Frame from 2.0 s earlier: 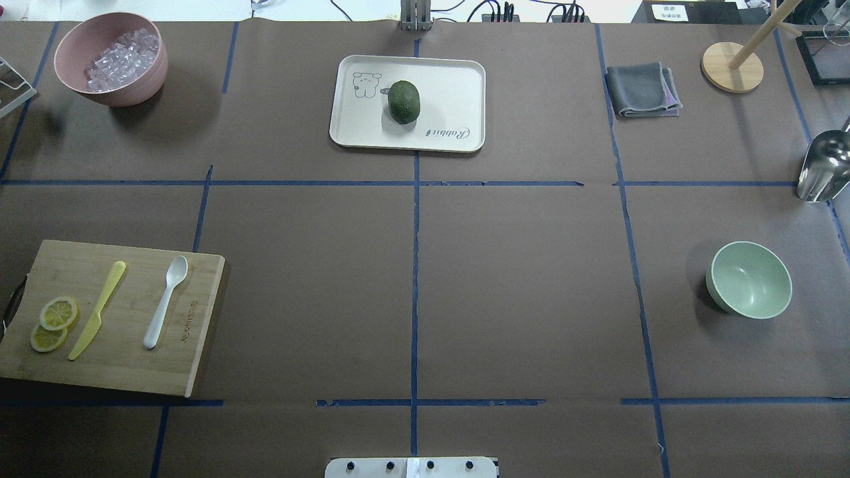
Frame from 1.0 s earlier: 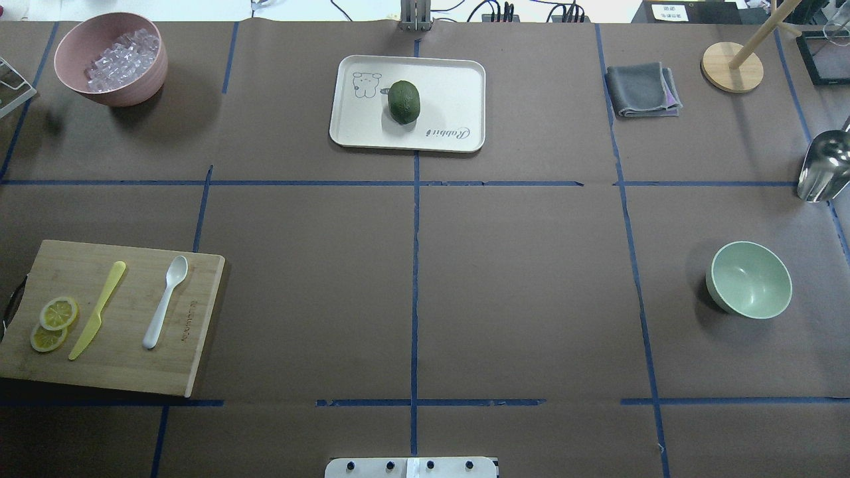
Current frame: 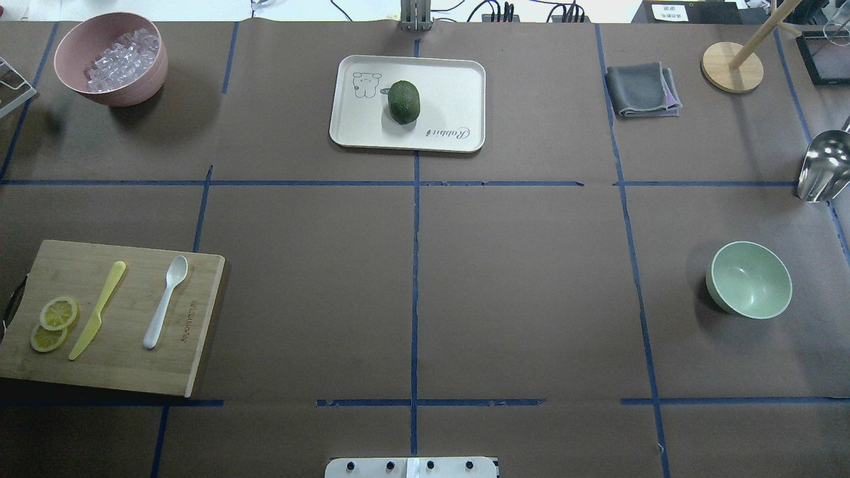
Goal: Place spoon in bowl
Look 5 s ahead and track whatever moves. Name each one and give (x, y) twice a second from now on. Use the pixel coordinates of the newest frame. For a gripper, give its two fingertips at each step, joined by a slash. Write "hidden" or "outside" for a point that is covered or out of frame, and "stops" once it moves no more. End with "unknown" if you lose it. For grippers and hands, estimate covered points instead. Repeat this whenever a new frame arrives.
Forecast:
light green bowl: (749, 280) (749, 280) (749, 280) (749, 280) (749, 280) (748, 280) (743, 280) (731, 255) (648, 217) (503, 226) (432, 251)
robot's right gripper: outside outside (775, 249)/(827, 256) (758, 274)/(810, 279) (760, 280)/(812, 284) (763, 284)/(799, 287) (774, 287)/(778, 287) (764, 263)/(767, 263) (684, 220)/(686, 221) (544, 235)/(547, 236) (469, 261)/(472, 262)

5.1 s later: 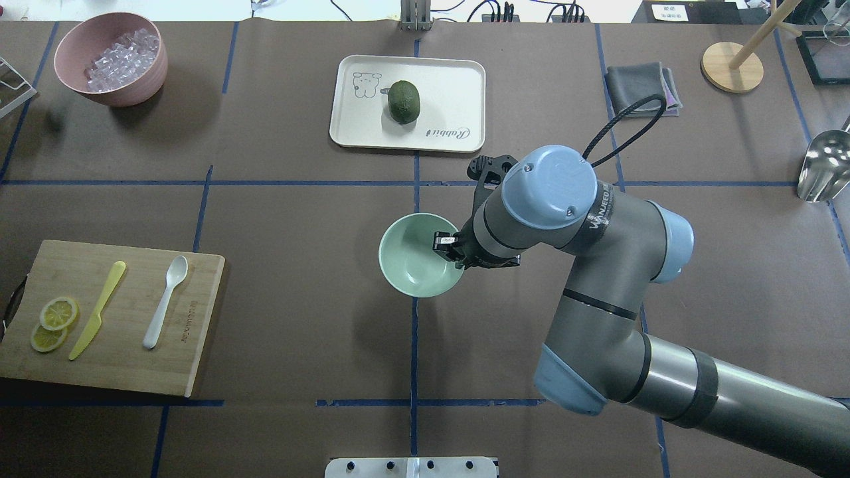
light green bowl: (421, 255) (413, 265) (411, 275) stops
robot's left gripper: outside outside outside outside outside outside outside (29, 245)/(89, 245) (110, 281)/(166, 279) (140, 286)/(191, 286) (143, 292)/(193, 292)
robot's right gripper: (463, 262)/(465, 263) (451, 269)/(453, 270) (448, 279)/(451, 279) (429, 277)/(458, 281) (415, 271)/(465, 278) (412, 261)/(464, 269) (434, 231)/(486, 242) (501, 179)/(557, 190) (591, 162)/(648, 163) (643, 153)/(701, 151) (647, 149)/(704, 148)

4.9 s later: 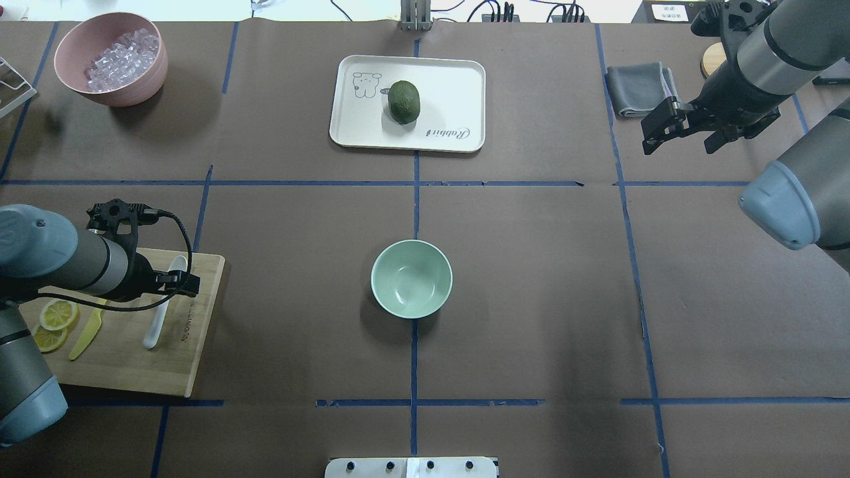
white plastic spoon: (165, 300) (165, 300) (163, 302) (160, 304) (163, 304) (261, 276) (377, 290) (409, 298) stops
robot's left gripper: (143, 291)/(193, 291) (145, 293)/(192, 294) (164, 295)/(179, 295) (166, 302)/(174, 302) (162, 298)/(171, 298) (256, 270)/(265, 269) (384, 285)/(393, 282) (407, 296)/(416, 293) (401, 298)/(420, 291) (382, 297)/(434, 280) (332, 264)/(387, 249)
robot's right gripper: (647, 150)/(704, 148) (646, 146)/(703, 145) (648, 143)/(706, 143) (650, 141)/(708, 141) (657, 135)/(715, 136) (711, 140)/(769, 139) (830, 158)/outside outside outside outside outside

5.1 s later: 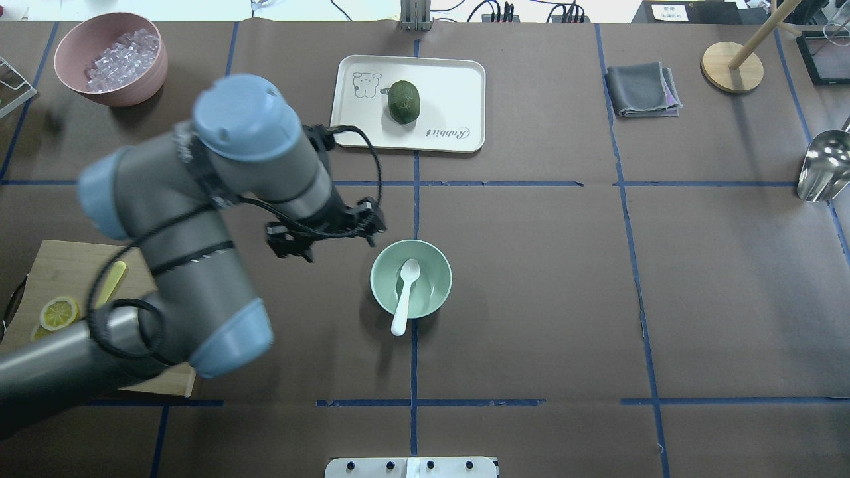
robot's left gripper: (312, 256)/(368, 242) (169, 214)/(229, 208) (4, 188)/(65, 194) outside outside outside outside outside stops

